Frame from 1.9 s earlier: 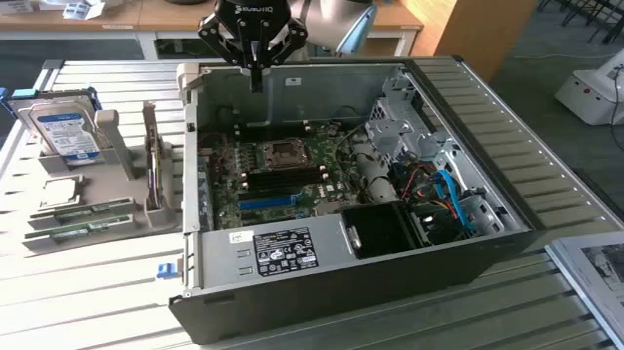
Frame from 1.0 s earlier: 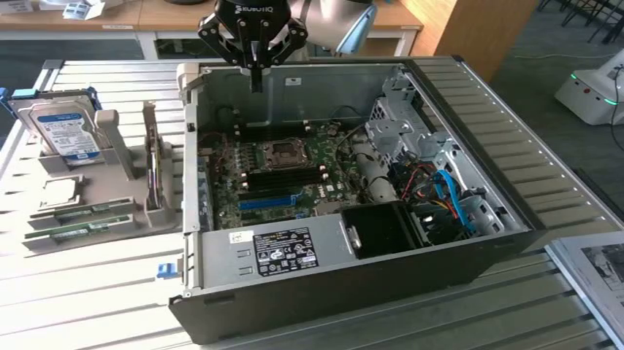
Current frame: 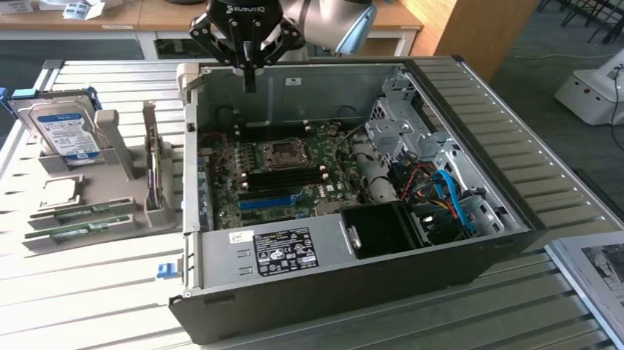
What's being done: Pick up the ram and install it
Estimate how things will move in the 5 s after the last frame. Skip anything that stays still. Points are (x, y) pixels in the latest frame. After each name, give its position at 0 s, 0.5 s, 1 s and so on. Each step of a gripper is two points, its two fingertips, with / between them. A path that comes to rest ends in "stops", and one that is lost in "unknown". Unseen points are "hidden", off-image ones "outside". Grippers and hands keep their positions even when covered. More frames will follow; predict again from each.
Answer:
robot gripper: (248, 91)/(253, 91) (241, 92)/(247, 92) (234, 92)/(240, 92) (228, 92)/(234, 92) (220, 93)/(226, 93) (212, 93)/(217, 93) (204, 94)/(210, 94) (196, 94)/(202, 94) (187, 94)/(193, 94) (178, 95)/(184, 95) (170, 95)/(176, 95)

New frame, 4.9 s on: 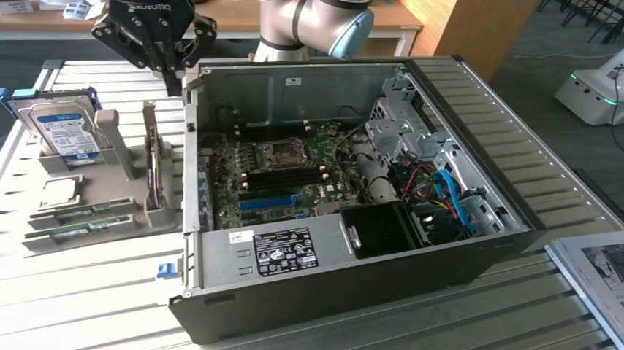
robot gripper: (172, 95)/(177, 95) (164, 96)/(170, 96) (156, 96)/(162, 96) (149, 97)/(155, 97) (142, 97)/(148, 97) (134, 97)/(141, 97) (126, 97)/(132, 97) (117, 97)/(124, 97) (107, 98)/(114, 98) (98, 98)/(105, 98) (88, 99)/(95, 99)

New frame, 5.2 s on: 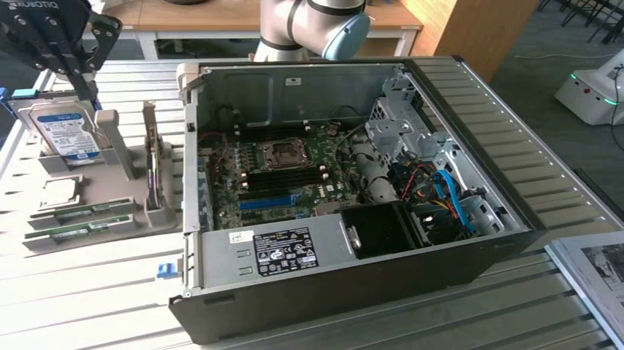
robot gripper: (85, 99)/(92, 99) (73, 100)/(80, 100) (61, 101)/(68, 101) (50, 101)/(57, 101) (45, 101)/(52, 101) (40, 102)/(47, 102) (35, 102)/(42, 102) (30, 102)/(37, 102) stops

